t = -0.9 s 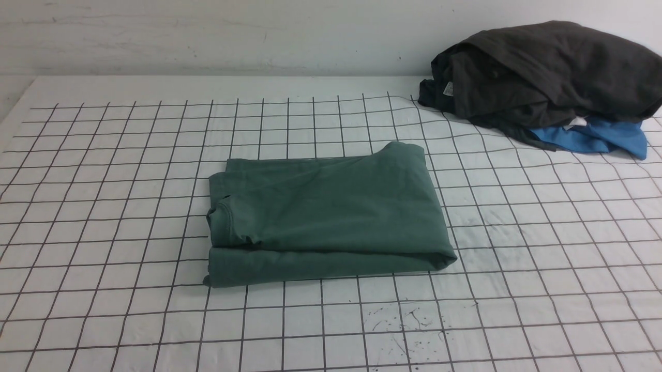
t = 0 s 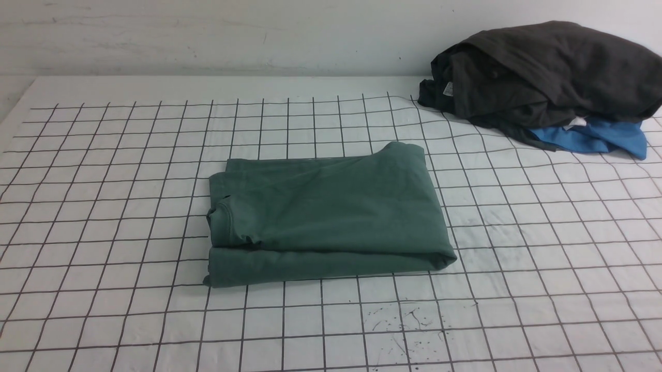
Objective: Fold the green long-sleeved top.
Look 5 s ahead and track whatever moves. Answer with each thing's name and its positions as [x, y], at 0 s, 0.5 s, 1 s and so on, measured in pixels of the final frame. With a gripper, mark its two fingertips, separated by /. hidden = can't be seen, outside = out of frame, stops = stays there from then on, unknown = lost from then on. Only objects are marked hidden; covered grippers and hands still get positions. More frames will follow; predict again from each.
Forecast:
robot's left gripper: outside outside outside outside outside outside outside outside outside [3, 340]/[4, 340] [0, 370]/[1, 370]

